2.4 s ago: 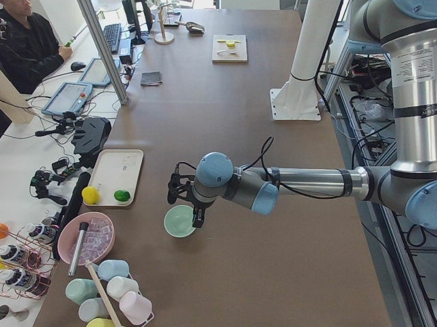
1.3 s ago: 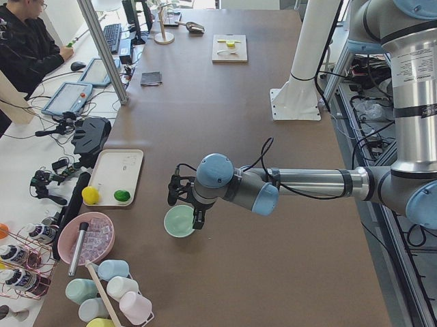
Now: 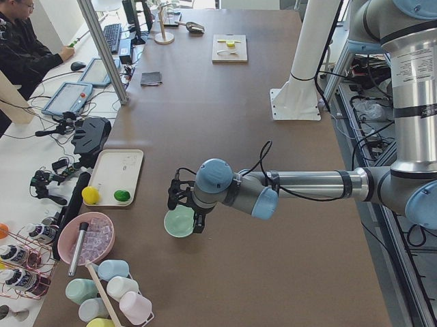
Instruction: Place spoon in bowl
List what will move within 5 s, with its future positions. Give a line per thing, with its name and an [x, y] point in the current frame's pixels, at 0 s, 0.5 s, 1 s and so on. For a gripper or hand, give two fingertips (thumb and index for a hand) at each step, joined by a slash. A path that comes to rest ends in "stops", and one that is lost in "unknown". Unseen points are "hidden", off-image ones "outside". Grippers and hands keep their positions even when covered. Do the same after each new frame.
light green bowl: [180, 221] [180, 221] [180, 221] [180, 221] [180, 221] [180, 221] [180, 221] hidden hidden hidden [186, 106]
hand on the left: [70, 47]/[74, 50] [53, 48]/[57, 50] [50, 48]/[54, 51] [48, 48]/[52, 51] [46, 47]/[51, 51] [43, 46]/[48, 50] [37, 47]/[44, 50] [37, 50]/[44, 53] [37, 51]/[44, 55] stops
robot's left gripper: [195, 226]/[199, 201] [186, 247]/[190, 222] [176, 246]/[181, 223] [176, 242]/[182, 220] [180, 244]/[186, 223] [182, 246]/[188, 225] [186, 242]/[189, 230] [180, 219]/[180, 218] [168, 176]/[168, 175] [175, 139]/[175, 138] [194, 110]/[194, 110]
robot's right gripper: [217, 9]/[218, 4] [217, 9]/[217, 4] [216, 9]/[217, 4] [216, 10]/[216, 5] [212, 10]/[213, 6] [208, 13]/[208, 9] [207, 13]/[207, 9] [207, 13]/[207, 10] [207, 15]/[208, 12] [208, 19]/[208, 16] [209, 29]/[210, 25]

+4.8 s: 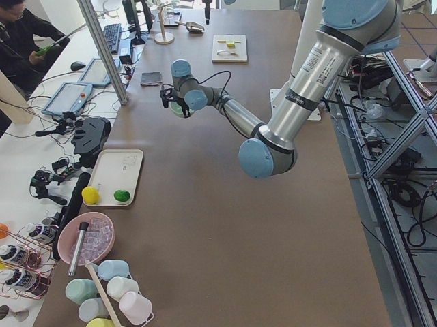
light green bowl: [182, 108] [193, 104] [203, 100] [207, 99] [207, 100] [207, 101] [207, 101] [207, 101] [207, 101] [207, 101] hidden
white spoon: [227, 52] [227, 52] [227, 52] [227, 52] [227, 52] [227, 52] [227, 52] [227, 52] [226, 50] [223, 48] [215, 48]
robot's left gripper: [187, 118]/[187, 117] [204, 105]/[204, 104] [209, 107]/[209, 106] [210, 109]/[210, 108] [211, 106]/[209, 97] [207, 105]/[206, 93] [206, 105]/[205, 92] [205, 105]/[204, 93] [204, 106]/[203, 93] [200, 108]/[199, 96] [188, 111]/[189, 98]
robot's right gripper: [208, 26]/[209, 22] [211, 35]/[212, 30] [214, 42]/[215, 36] [216, 44]/[217, 38] [217, 46]/[217, 40] [220, 51]/[219, 44] [222, 54]/[221, 48] [223, 55]/[223, 50] [223, 55]/[223, 54] [220, 51]/[220, 50] [209, 46]/[208, 45]

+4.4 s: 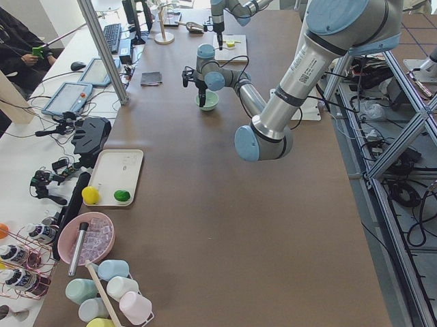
white spoon: [225, 48] [216, 48] [207, 48] [203, 60] [198, 74] [195, 87] [198, 91] [201, 95] [202, 98] [201, 100] [200, 102]
robot's left gripper: [201, 107]/[201, 95] [190, 111]/[190, 98] [180, 124]/[182, 111] [173, 146]/[177, 132] [175, 161]/[179, 147] [176, 167]/[181, 152] [176, 168]/[181, 153] [176, 168]/[181, 154] [175, 167]/[181, 153] [175, 167]/[181, 153] [170, 170]/[177, 156]
robot's right gripper: [221, 52]/[221, 51] [210, 47]/[210, 46] [203, 48]/[202, 47] [198, 63]/[198, 61] [195, 77]/[196, 76] [190, 89]/[190, 87] [193, 94]/[193, 92] [196, 97]/[197, 96] [196, 97]/[196, 96] [194, 90]/[195, 83] [186, 66]/[186, 59]

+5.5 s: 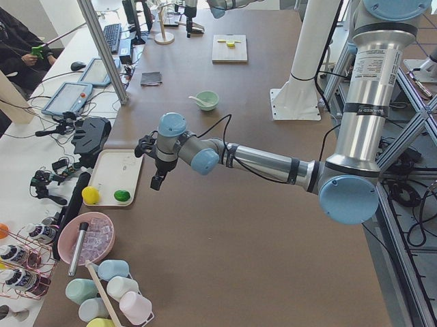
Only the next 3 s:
robot's left gripper: [157, 188]/[168, 171] [157, 202]/[168, 182] [172, 217]/[181, 195] [170, 222]/[178, 200] [170, 226]/[177, 204] [172, 228]/[179, 205] [175, 230]/[182, 207]
robot's right gripper: [188, 40]/[188, 34] [204, 22]/[203, 16] [219, 11]/[218, 6] [225, 10]/[225, 5] stops

